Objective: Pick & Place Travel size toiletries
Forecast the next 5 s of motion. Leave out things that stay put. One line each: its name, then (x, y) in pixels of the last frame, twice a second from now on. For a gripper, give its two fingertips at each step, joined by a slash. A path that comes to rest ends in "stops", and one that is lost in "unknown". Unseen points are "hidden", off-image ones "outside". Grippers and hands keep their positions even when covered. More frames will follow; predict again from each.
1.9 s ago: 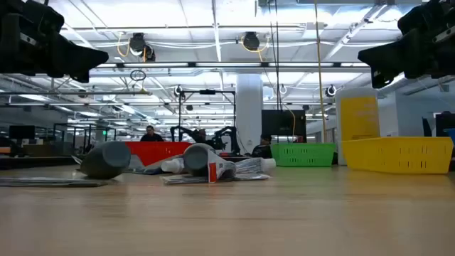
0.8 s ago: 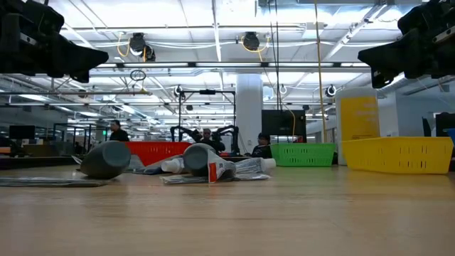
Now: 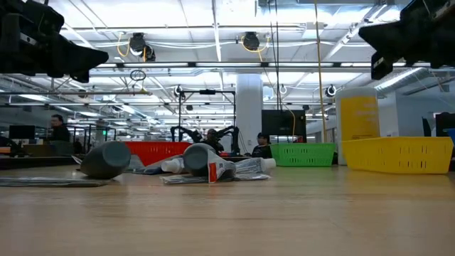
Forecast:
white toothpaste tube: (253, 166) (253, 166) (253, 166) (253, 153) (253, 140) (279, 122) (301, 136) hidden hidden hidden hidden
robot's left gripper: (108, 56)/(108, 55) (109, 56)/(108, 55) (108, 57)/(108, 56) (108, 57)/(108, 57) (109, 57)/(108, 57) (109, 57)/(108, 57) (109, 57)/(108, 56) (109, 57)/(108, 57) (109, 57)/(108, 57) (109, 50)/(108, 50) (106, 14)/(106, 13)
robot's right gripper: (357, 39)/(357, 39) (312, 42)/(312, 42) (247, 92)/(246, 93) (251, 147)/(244, 149) (252, 161)/(250, 161) (298, 109)/(299, 107) (304, 136)/(305, 136) (300, 144)/(301, 144) (277, 110)/(280, 110) (244, 79)/(243, 81) (242, 126)/(242, 125)

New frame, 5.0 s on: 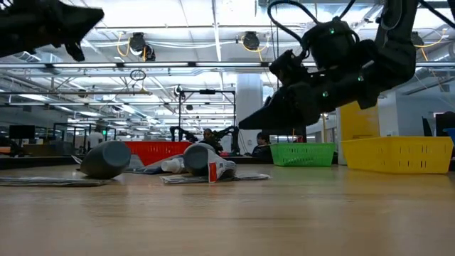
small gray tube: (129, 163) (129, 163) (129, 163) (129, 163) (129, 163) (136, 159) (152, 126) (171, 99) (172, 115) (169, 135) hidden
robot's left gripper: (106, 14)/(106, 13) (142, 67)/(142, 66) (104, 126)/(115, 122) (120, 158)/(145, 150) (130, 173)/(148, 169) (136, 165)/(146, 162) (153, 131)/(161, 126) (177, 96)/(182, 93) (172, 106)/(174, 107) (169, 139)/(168, 143) (168, 144)/(168, 149)
robot's right gripper: (242, 126)/(242, 125) (245, 136)/(245, 135) (252, 142)/(252, 140) (254, 144)/(253, 142) (256, 148)/(255, 146) stops

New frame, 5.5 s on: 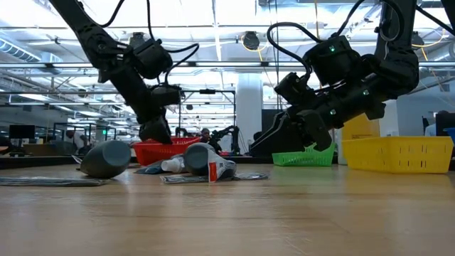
dark gray bottle: (199, 159) (199, 159) (199, 159) (199, 159) (199, 159) (199, 159) (199, 159) (199, 159) (199, 159) (205, 159) (218, 159)
red and white toothpaste tube: (221, 168) (221, 168) (221, 168) (221, 168) (221, 168) (221, 168) (221, 168) (221, 168) (221, 168) (230, 168) (248, 167)
robot's left gripper: (174, 134)/(175, 143) (172, 119)/(176, 129) (159, 141)/(159, 142) (191, 143)/(192, 144) (190, 132)/(190, 132) (177, 99)/(177, 98) (156, 103)/(157, 102) (150, 138)/(150, 138) (148, 140)/(149, 140) (181, 141)/(181, 141) (204, 176)/(204, 176)
robot's right gripper: (255, 148)/(254, 146) (255, 148)/(254, 146) (255, 148)/(254, 146) (255, 148)/(255, 146) (255, 147)/(255, 146) (243, 140)/(232, 142) (228, 118)/(212, 113) (210, 141)/(198, 133) (210, 111)/(209, 112) (197, 126)/(210, 133) (212, 145)/(231, 154)

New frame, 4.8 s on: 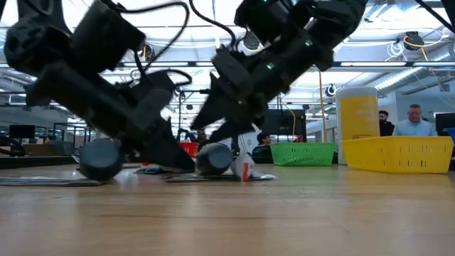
dark gray bottle: (214, 159) (225, 159) (257, 123) (290, 86) (404, 111) (395, 151) hidden hidden hidden hidden hidden
dark gray bottle: (100, 160) (90, 159) stops
red and white toothpaste tube: (243, 167) (255, 168) stops
robot's left gripper: (195, 167)/(195, 167) (215, 175)/(216, 175) (211, 177)/(212, 177) (207, 180)/(208, 180) (206, 181)/(207, 181) (206, 181)/(206, 181) (206, 181)/(206, 181) (221, 153)/(225, 150) (197, 73)/(198, 64) (83, 105)/(80, 100) (79, 134)/(91, 133)
robot's right gripper: (203, 134)/(220, 144) (220, 153)/(237, 161) (231, 157)/(239, 157) (303, 82)/(313, 88) (401, 108)/(419, 106) (382, 147)/(400, 145) (374, 145)/(394, 146) (334, 89)/(347, 100) (287, 69)/(288, 79) (267, 104)/(264, 112) (266, 110)/(264, 116)

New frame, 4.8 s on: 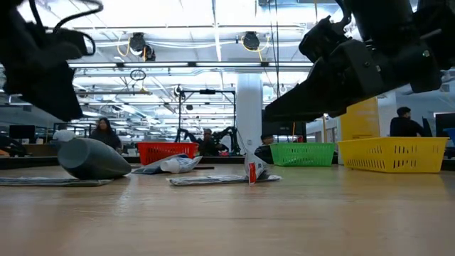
black comb: hidden hidden hidden hidden hidden hidden (157, 143) (173, 130) (188, 117) (235, 107) (421, 96)
robot's left gripper: (73, 121)/(82, 119) (93, 152)/(111, 147) (99, 166)/(108, 168) (102, 174)/(104, 175) (120, 166)/(120, 166) (137, 145)/(137, 145) (156, 131)/(156, 131) (176, 107)/(176, 107) (178, 103)/(178, 103) (178, 86)/(182, 76) (166, 133)/(177, 129)
robot's right gripper: (266, 109)/(264, 116) (267, 111)/(264, 117) (267, 111)/(264, 117) (267, 112)/(265, 118) (267, 112)/(265, 118) (265, 114)/(263, 118) (230, 103)/(229, 96) (220, 125)/(215, 109) (219, 123)/(218, 120) (279, 104)/(279, 104) outside

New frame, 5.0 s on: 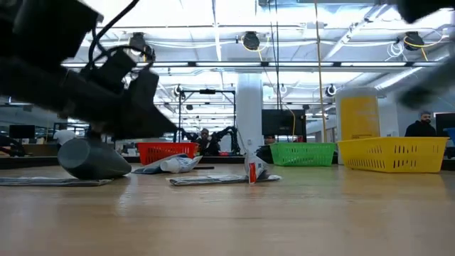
blue plastic basket: (451, 139) (451, 139) (451, 141) (448, 149) (448, 149) (448, 149) (448, 149) (448, 149) (448, 149) (436, 154) (436, 154)
robot's left gripper: (166, 133)/(177, 129) (171, 138)/(180, 136) (171, 139)/(180, 136) (173, 141)/(181, 138) (173, 141)/(181, 138) (173, 142)/(182, 139) (136, 79)/(143, 76) (138, 94)/(147, 90) (139, 109)/(148, 107) (141, 106)/(151, 104) (145, 103)/(154, 101)
robot's right gripper: outside outside outside outside outside (428, 17)/(448, 58) (319, 46)/(307, 66) outside outside outside (327, 39)/(326, 42)

